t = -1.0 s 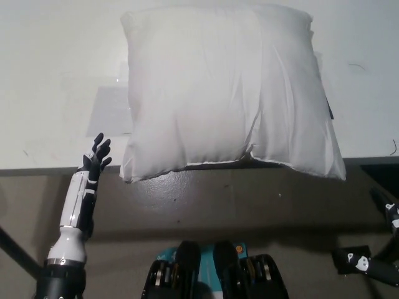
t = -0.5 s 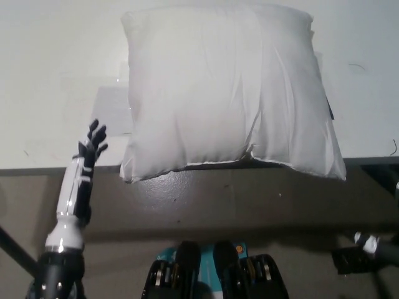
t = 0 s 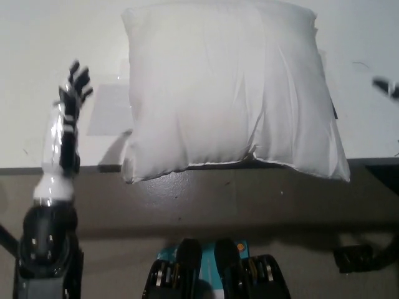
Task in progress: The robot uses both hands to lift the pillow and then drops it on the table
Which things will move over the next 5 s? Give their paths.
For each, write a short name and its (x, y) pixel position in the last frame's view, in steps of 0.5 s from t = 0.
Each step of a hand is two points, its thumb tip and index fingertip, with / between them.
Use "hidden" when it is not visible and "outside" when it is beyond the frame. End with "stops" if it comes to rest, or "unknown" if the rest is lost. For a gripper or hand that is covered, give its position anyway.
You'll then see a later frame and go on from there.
white pillow: (229, 85) (226, 84) (229, 83) (229, 83) (229, 84) (229, 85) (232, 84) (234, 80) (238, 50) (255, 18) (267, 2)
left robot hand: (61, 88)/(77, 62) (90, 26)/(94, 14) (121, 17)/(118, 13) (134, 37)/(130, 38) (137, 56)/(133, 59) (150, 68)/(143, 74) (154, 65)/(148, 75) (158, 60)/(152, 70) (152, 31)/(146, 42) outside outside
right robot hand: (374, 82)/(398, 47) (337, 35)/(395, 0) (297, 32)/(349, 0) (300, 65)/(328, 59) (303, 68)/(329, 61) (294, 73)/(319, 67) (297, 86)/(314, 70) (299, 85)/(314, 69) (310, 53)/(330, 32) outside outside

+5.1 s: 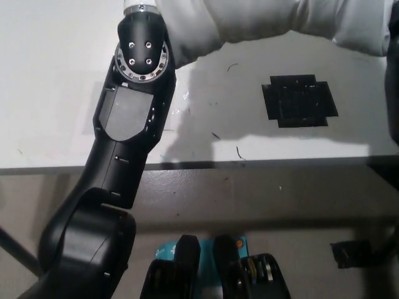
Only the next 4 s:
white pillow: (268, 1) (245, 43) (233, 79) (236, 80) (239, 82) (238, 84) stops
left robot hand: outside (168, 6)/(159, 17) (156, 56)/(148, 64) (141, 64)/(135, 64) (107, 84)/(109, 71) (72, 121)/(87, 96) (72, 143)/(86, 115) (65, 163)/(79, 135) (68, 159)/(81, 134)
right robot hand: outside (314, 63)/(332, 44) (295, 88)/(314, 70) (315, 84)/(341, 61) (343, 83)/(377, 52) outside (355, 232)/(398, 184) (346, 235)/(398, 187) (347, 235)/(398, 187)

